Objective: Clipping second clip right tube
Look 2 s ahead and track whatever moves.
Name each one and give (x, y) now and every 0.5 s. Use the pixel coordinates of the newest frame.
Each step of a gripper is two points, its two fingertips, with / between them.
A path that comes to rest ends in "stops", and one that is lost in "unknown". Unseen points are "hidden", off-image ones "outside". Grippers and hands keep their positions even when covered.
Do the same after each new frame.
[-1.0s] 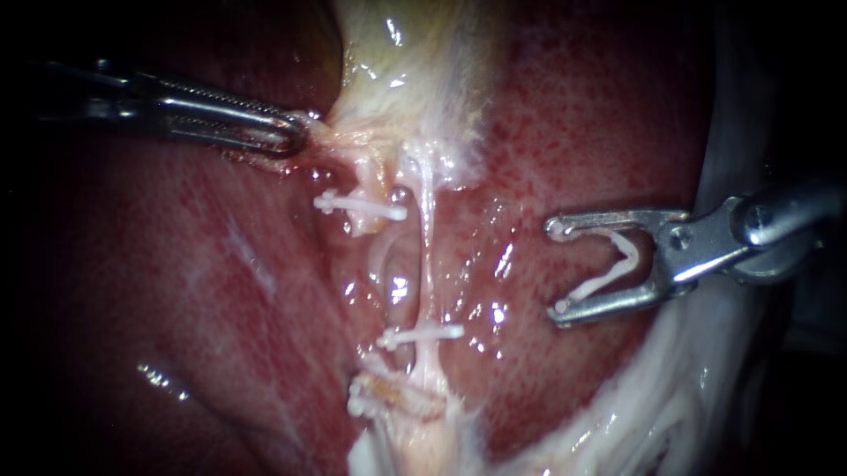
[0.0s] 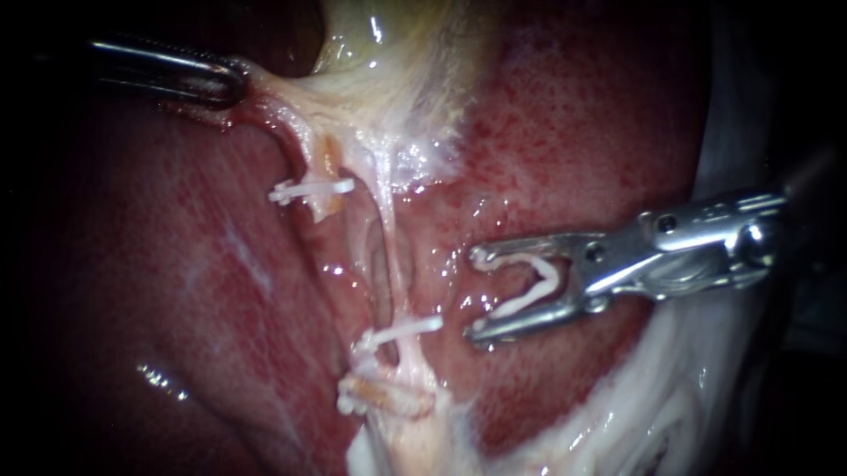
white surgical clip: (520, 287) (463, 296) (414, 306) (401, 321) (396, 333)
right gripper: (472, 257)/(468, 335) (417, 271)/(416, 340) (369, 286)/(371, 347) (353, 303)/(360, 362) (347, 316)/(355, 378)

